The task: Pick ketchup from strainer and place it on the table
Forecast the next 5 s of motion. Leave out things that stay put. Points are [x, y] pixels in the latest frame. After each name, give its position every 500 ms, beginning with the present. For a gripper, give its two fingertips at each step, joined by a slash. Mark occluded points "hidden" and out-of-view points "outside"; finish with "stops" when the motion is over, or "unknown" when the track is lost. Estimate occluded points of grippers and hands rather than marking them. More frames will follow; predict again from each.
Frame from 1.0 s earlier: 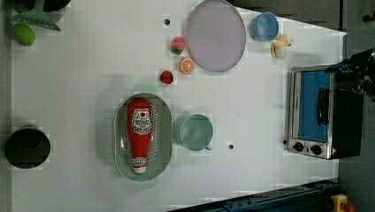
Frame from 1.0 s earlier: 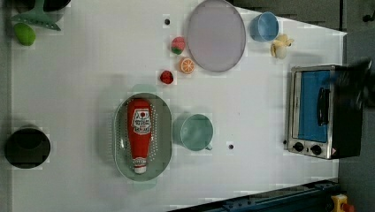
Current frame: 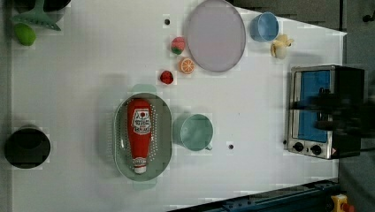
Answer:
red ketchup bottle: [139, 132] [139, 132] [139, 132] [139, 132] [140, 131] [140, 130] [145, 137] [177, 126] [225, 102] [265, 92] [301, 88]
black robot gripper: [292, 105]/[315, 125] [193, 130]/[202, 134] [142, 144]/[151, 150] [133, 144]/[146, 147] [129, 141]/[144, 143] [129, 139]/[142, 140] [133, 143]/[145, 145] [165, 132]/[176, 133] [212, 107]/[223, 107] [254, 95]/[265, 94] [292, 89]/[304, 87]

